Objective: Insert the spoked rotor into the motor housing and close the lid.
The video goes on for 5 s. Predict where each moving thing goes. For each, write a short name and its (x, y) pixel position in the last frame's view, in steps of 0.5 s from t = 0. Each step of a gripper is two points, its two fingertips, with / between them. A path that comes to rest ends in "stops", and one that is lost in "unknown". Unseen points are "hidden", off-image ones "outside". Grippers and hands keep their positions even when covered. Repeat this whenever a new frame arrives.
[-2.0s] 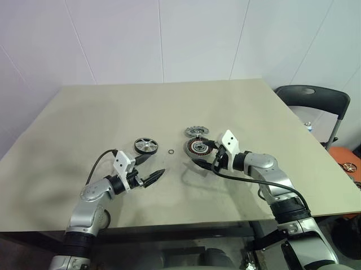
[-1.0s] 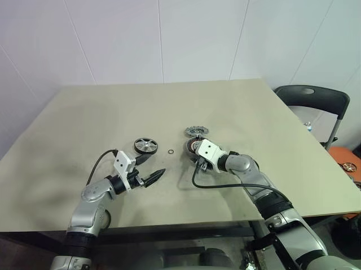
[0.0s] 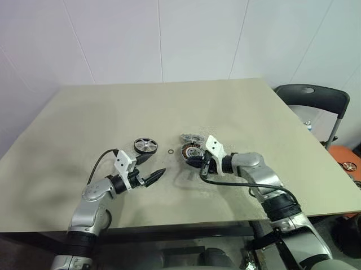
motor housing with copper coils: (193, 152) (197, 170) (198, 170) (202, 170) (202, 170) (202, 170) (202, 170) (202, 170) (205, 171) stops
round grey motor lid: (192, 138) (190, 150) (191, 150) (194, 150) (194, 150) (194, 150) (194, 150) (194, 149) (199, 150) stops
small metal washer: (171, 151) (170, 152) (171, 151) (174, 151) (175, 151) (175, 151) (175, 151) (183, 145) (187, 147) (204, 161) (206, 166)
left gripper: (152, 154)/(166, 168) (153, 153)/(168, 168) (156, 156)/(170, 170) (166, 153)/(180, 162) (169, 150)/(184, 156) (174, 149)/(184, 154) (178, 148)/(185, 153) (182, 142)/(185, 145) (185, 143)/(188, 147) (202, 156)/(205, 161) (206, 160)/(209, 166)
right gripper: (186, 161)/(192, 157) (193, 181)/(195, 175) (184, 176)/(192, 165) (180, 170)/(183, 161) (179, 169)/(182, 160) (179, 168)/(182, 159) (179, 167)/(182, 158) (181, 167)/(185, 159) (195, 172)/(197, 163) (214, 163)/(217, 154) (216, 164)/(219, 156)

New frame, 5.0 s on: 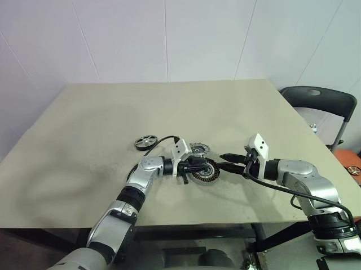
left gripper: (206, 160)/(209, 166) (206, 163)/(209, 168) (206, 163)/(209, 169) (207, 164)/(210, 169) (206, 158)/(212, 175) (199, 154)/(203, 168) (189, 150)/(193, 158) (182, 147)/(184, 150) (180, 148)/(182, 151) (173, 148)/(176, 151) (151, 152)/(157, 152)
right gripper: (216, 164)/(219, 156) (216, 164)/(219, 155) (215, 164)/(219, 155) (216, 164)/(220, 156) (215, 164)/(219, 156) (212, 164)/(215, 157) (208, 163)/(210, 158) (206, 164)/(207, 161) (195, 167)/(196, 163) (197, 164)/(198, 161) (204, 143)/(204, 140)

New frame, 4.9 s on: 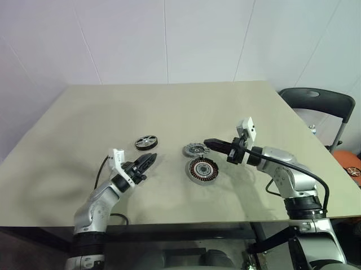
spoked rotor: (146, 143) (147, 141) (148, 138) (170, 131) (200, 157) (205, 165) (206, 166) (204, 166) (203, 169) stops
left gripper: (151, 153)/(157, 154) (151, 146)/(156, 148) (150, 138)/(155, 142) (172, 133)/(175, 136) (203, 161)/(204, 164) (208, 170)/(209, 172) (209, 170)/(210, 173) (201, 164)/(202, 167) (191, 150)/(193, 153) (191, 146)/(192, 149) (188, 145)/(189, 147)
right gripper: (204, 143)/(204, 140) (203, 142)/(204, 139) (203, 140)/(203, 138) (216, 150)/(217, 148) (225, 163)/(226, 161) (228, 165)/(228, 163) (227, 164)/(227, 161) (226, 164)/(227, 161) (216, 159)/(216, 157) (202, 162)/(203, 159) (199, 160)/(200, 157)

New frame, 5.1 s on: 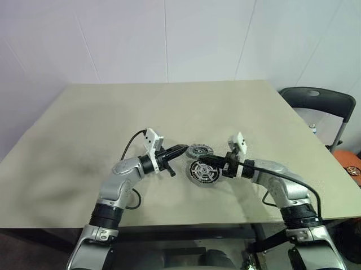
motor housing with copper coils: (204, 172) (202, 172) (200, 175) (200, 175) (198, 172) (199, 169) (195, 173) (195, 173) (194, 173) (193, 173) (190, 172)
round grey motor lid: (200, 151) (199, 151) (207, 155) (208, 155) (210, 158) (224, 172) (225, 174) (224, 172) (222, 170) (216, 161) (211, 152)
spoked rotor: (204, 171) (204, 170) (201, 173) (200, 173) (199, 171) (200, 168) (196, 172) (195, 172) (195, 172) (193, 171) (190, 171)
left gripper: (187, 145)/(188, 147) (180, 148)/(182, 150) (177, 148)/(178, 150) (163, 151)/(165, 153) (161, 150)/(162, 152) (160, 150)/(161, 152) (161, 151)/(162, 153) (166, 151)/(167, 153) (170, 152)/(171, 155) (168, 157)/(170, 159) (167, 157)/(168, 160)
right gripper: (199, 159)/(200, 156) (219, 173)/(227, 164) (219, 182)/(219, 162) (212, 192)/(210, 165) (211, 181)/(210, 165) (206, 179)/(205, 165) (207, 181)/(203, 168) (210, 192)/(211, 185) (211, 192)/(216, 189) (210, 171)/(217, 166) (206, 165)/(205, 160)

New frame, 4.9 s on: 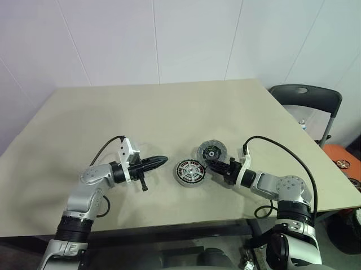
motor housing with copper coils: (190, 173) (191, 171) (194, 171) (196, 173) (197, 176) (200, 175) (207, 170) stops
round grey motor lid: (212, 153) (204, 148) (201, 165) (205, 163) (209, 162) (214, 157) (221, 151) (221, 152) (211, 164) (208, 168) (208, 167)
spoked rotor: (190, 171) (192, 169) (195, 169) (196, 172) (198, 174) (200, 173) (208, 168) (209, 167) hidden hidden hidden
right gripper: (207, 167)/(205, 161) (201, 160)/(204, 156) (200, 172)/(204, 158) (200, 167)/(204, 157) (200, 163)/(204, 157) (204, 157)/(208, 151) (213, 154)/(213, 145) (205, 156)/(212, 143) (202, 152)/(211, 141) (199, 165)/(208, 151) (198, 171)/(206, 155)

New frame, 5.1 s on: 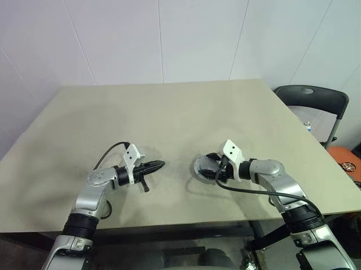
right gripper: (198, 171)/(205, 155) (200, 169)/(208, 155) (199, 169)/(207, 154) (202, 170)/(210, 155) (201, 170)/(209, 156) (202, 168)/(210, 155) (200, 167)/(209, 154) (197, 167)/(206, 154) (196, 165)/(205, 152) (196, 163)/(206, 151) (201, 165)/(210, 152)

